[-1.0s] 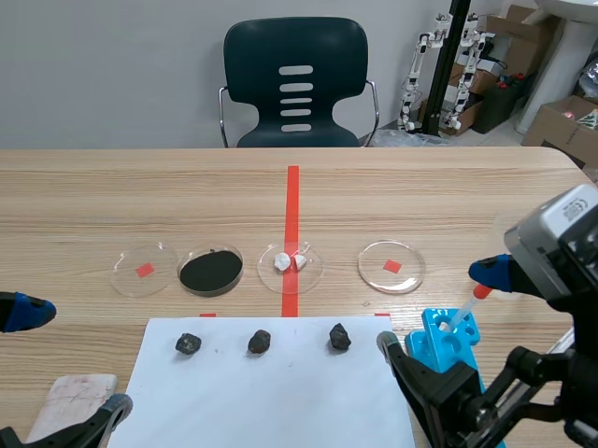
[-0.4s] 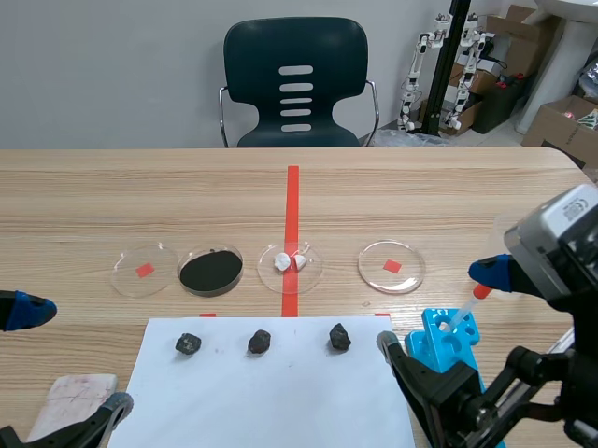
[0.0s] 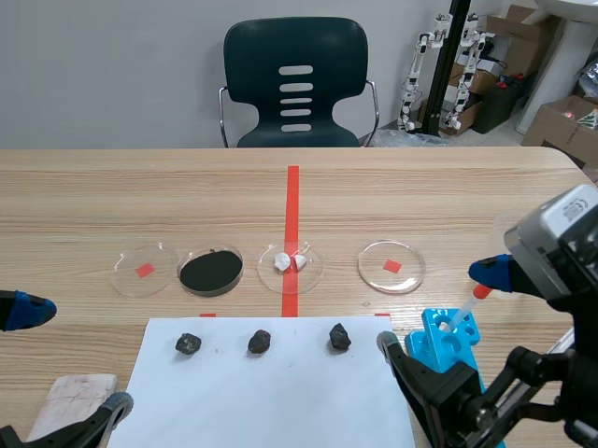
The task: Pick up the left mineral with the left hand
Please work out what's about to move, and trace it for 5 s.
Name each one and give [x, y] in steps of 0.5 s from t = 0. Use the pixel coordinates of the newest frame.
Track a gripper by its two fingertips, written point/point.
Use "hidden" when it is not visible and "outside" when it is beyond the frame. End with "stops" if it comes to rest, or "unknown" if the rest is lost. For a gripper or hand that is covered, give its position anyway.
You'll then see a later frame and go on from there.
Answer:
robot's left gripper: [45, 315]/[115, 390] [46, 310]/[117, 384] [40, 328]/[115, 387] [91, 350]/[171, 373] [138, 299]/[220, 292] [140, 328]/[218, 314] [138, 335]/[216, 326] [140, 331]/[218, 329] [142, 337]/[221, 338] [161, 339]/[203, 339] [167, 343]/[193, 343]

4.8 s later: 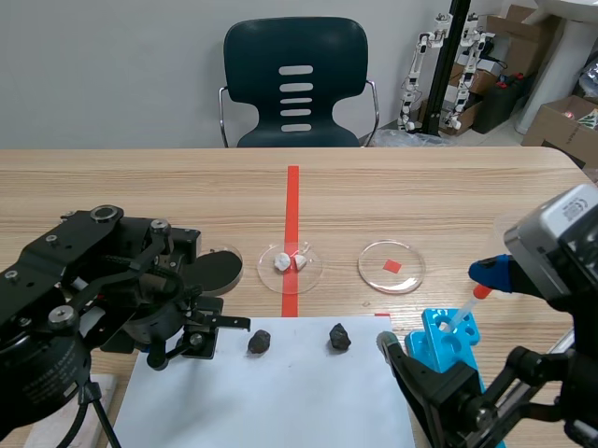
dark gray mineral: [188, 343] [188, 343] [188, 343] hidden hidden hidden hidden [203, 256] [207, 278] [209, 302] [207, 307]
robot's left gripper: [166, 343]/[196, 343] [170, 340]/[196, 340] [175, 346]/[201, 345] [178, 342]/[201, 342] [184, 342]/[199, 341] [186, 319]/[201, 318] [173, 282]/[189, 282] [164, 241]/[182, 245] [191, 262]/[210, 273] [202, 296]/[221, 312] [200, 293]/[220, 309]

